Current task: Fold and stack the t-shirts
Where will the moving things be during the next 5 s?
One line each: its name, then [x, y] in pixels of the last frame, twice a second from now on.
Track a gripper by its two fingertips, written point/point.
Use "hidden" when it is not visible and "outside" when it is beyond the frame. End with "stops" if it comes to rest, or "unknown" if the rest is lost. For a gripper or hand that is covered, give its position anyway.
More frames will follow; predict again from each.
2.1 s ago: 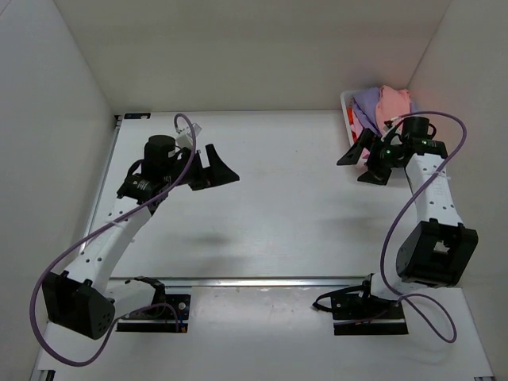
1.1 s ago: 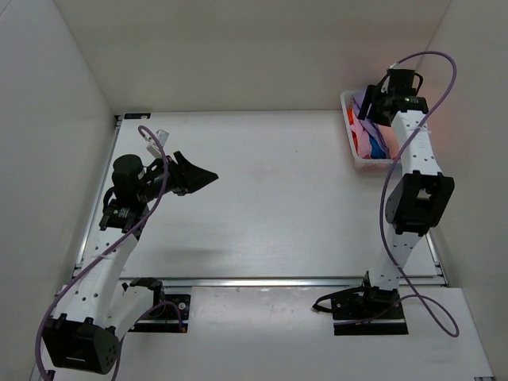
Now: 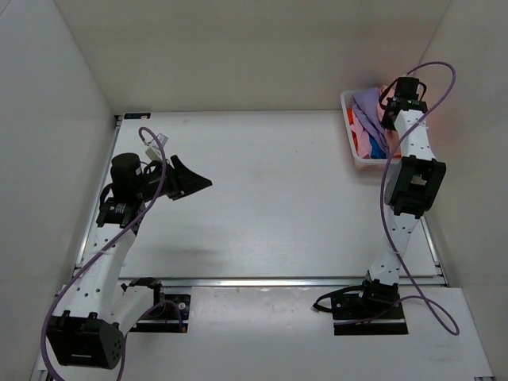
salmon pink t-shirt: [395, 119] [370, 108] [293, 180] [271, 210] [271, 210] [271, 210] [269, 208] [258, 204] [253, 204] [241, 200] [241, 202]
robot's left gripper: [205, 184]/[211, 182] [211, 181]/[215, 179] [200, 171]/[204, 168] [208, 194]/[214, 190] [224, 177]/[235, 169] [232, 171]/[242, 166] [226, 167]/[226, 167] [199, 156]/[199, 156] [193, 163]/[193, 163] [182, 142]/[182, 142] [149, 152]/[149, 152]
robot's right gripper: [389, 127]/[391, 128] [377, 49]/[379, 49] [263, 125]/[282, 123] [300, 159]/[317, 159] [309, 208]/[327, 208] [299, 222]/[317, 220] [305, 241]/[317, 237] [295, 267]/[308, 261] [307, 273]/[309, 272] [296, 201]/[298, 200] [342, 190]/[344, 190]

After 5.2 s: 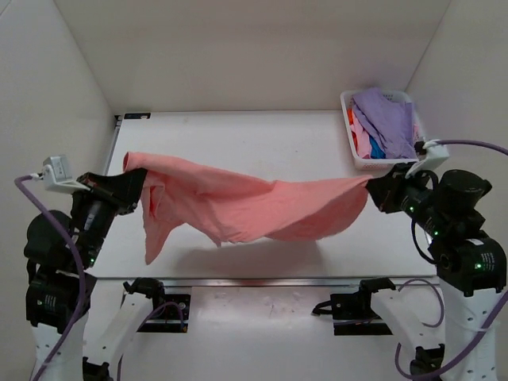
salmon pink t-shirt: [241, 203] [249, 211] [252, 198] [252, 198] [252, 198] [251, 196] [242, 176] [232, 157] [244, 136] [236, 136] [227, 136]
robot's left gripper: [144, 165]/[144, 165] [165, 174]/[169, 171] [166, 204]/[174, 198] [172, 245]/[185, 237] [172, 257]/[187, 248] [184, 248]/[184, 248] [188, 244]/[188, 244] [172, 125]/[172, 125] [145, 85]/[145, 85] [167, 105]/[167, 105] [138, 62]/[138, 62]
robot's right gripper: [362, 179]/[365, 179] [313, 107]/[324, 107] [325, 147]/[339, 147] [323, 189]/[338, 189] [324, 198]/[348, 200] [322, 213]/[345, 215] [332, 221]/[334, 221] [339, 141]/[341, 142] [371, 112]/[373, 112] [338, 116]/[340, 116] [343, 86]/[345, 86]

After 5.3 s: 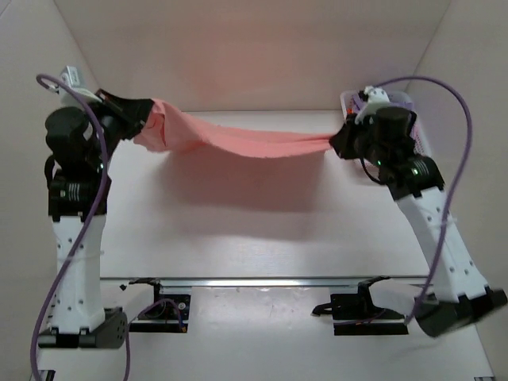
salmon pink t-shirt: [222, 136] [246, 194] [238, 149] [236, 96] [247, 171] [251, 200] [251, 198] [252, 195] [252, 192] [249, 188] [249, 188]
robot's left gripper: [148, 98]/[148, 98] [133, 106]/[133, 106] [160, 89]/[160, 89] [136, 93]/[136, 93] [174, 202]/[174, 202] [179, 215]/[179, 215] [179, 212]/[179, 212] [178, 200]/[178, 200] [173, 179]/[174, 179] [172, 194]/[180, 190] [182, 223]/[188, 221]
robot's right gripper: [333, 138]/[335, 138] [355, 111]/[357, 110] [316, 93]/[318, 93] [338, 86]/[341, 85] [326, 205]/[328, 206] [333, 222]/[335, 222] [343, 220]/[344, 221] [344, 217]/[346, 218] [341, 205]/[350, 209] [333, 202]/[341, 205] [318, 219]/[325, 221]

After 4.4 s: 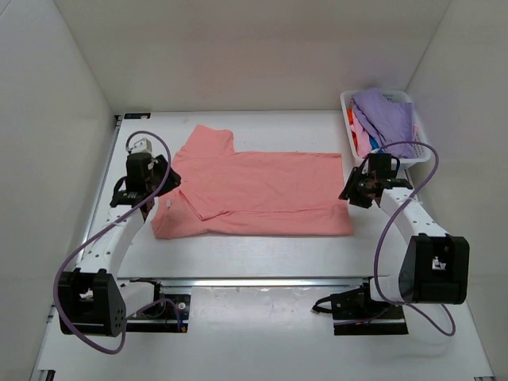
salmon pink t-shirt: [249, 188] [249, 188] [249, 188] [252, 190] [252, 190] [250, 194] [246, 197] stops
robot's left gripper: [169, 182]/[179, 177] [182, 218]/[187, 216] [182, 233]/[187, 233] [182, 221]/[185, 221] [190, 222]/[192, 221] [185, 231]/[186, 230] [178, 223]/[184, 221] [170, 158]/[184, 154] [170, 151]/[184, 148] [182, 154]/[182, 154] [184, 159]/[184, 159]
robot's right gripper: [341, 197]/[350, 201] [318, 215]/[324, 217] [318, 219]/[325, 221] [322, 225]/[329, 226] [318, 217]/[325, 218] [315, 216]/[322, 217] [308, 215]/[324, 216] [309, 181]/[327, 183] [312, 180]/[329, 183] [311, 176]/[328, 179] [315, 147]/[332, 152]

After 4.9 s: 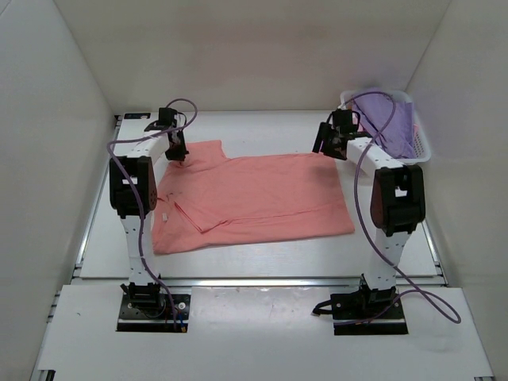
salmon pink t-shirt: [246, 198] [246, 198] [246, 198] [246, 198] [246, 202] [247, 209] [248, 215] [248, 215] [249, 216] [249, 217] [253, 211]
robot's left gripper: [183, 159]/[183, 159] [185, 162]/[185, 162] [185, 162]/[185, 162] [182, 152]/[182, 152] [176, 165]/[176, 165] [166, 184]/[166, 184] [168, 205]/[168, 205] [168, 208]/[168, 208] [168, 214]/[169, 214] [177, 212]/[177, 212] [195, 204]/[195, 204]
robot's right gripper: [316, 151]/[332, 156] [315, 145]/[329, 151] [324, 155]/[326, 156] [323, 154]/[325, 154] [327, 165]/[329, 165] [332, 181]/[334, 182] [332, 195]/[334, 196] [335, 197]/[336, 198] [336, 202]/[340, 204] [332, 191]/[341, 193] [325, 195]/[327, 196]

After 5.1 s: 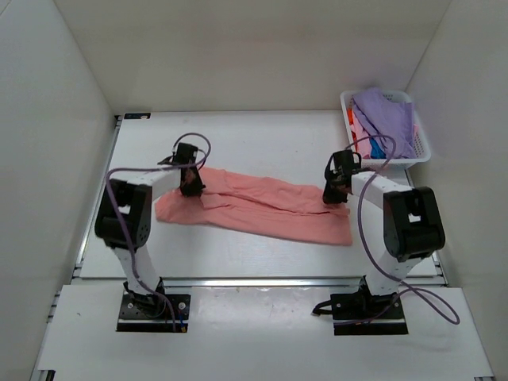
salmon pink t-shirt: [256, 208] [256, 203] [252, 202] [251, 202] [252, 202] [252, 202] [252, 203] [252, 207] [249, 185] [248, 177] [248, 176]
robot's left gripper: [199, 194]/[199, 194] [241, 152]/[241, 152] [248, 148]/[248, 148] [241, 138]/[241, 138] [232, 174]/[242, 173] [216, 259]/[226, 258] [231, 266]/[236, 265] [228, 275]/[228, 275] [226, 225]/[226, 225] [216, 194]/[221, 190] [218, 194]/[224, 190]
robot's right gripper: [324, 202]/[326, 202] [279, 241]/[281, 242] [259, 246]/[260, 246] [281, 248]/[282, 249] [293, 217]/[305, 219] [289, 258]/[302, 259] [282, 267]/[288, 268] [284, 282]/[286, 282] [276, 226]/[277, 226] [272, 177]/[278, 180] [282, 184]/[289, 187]

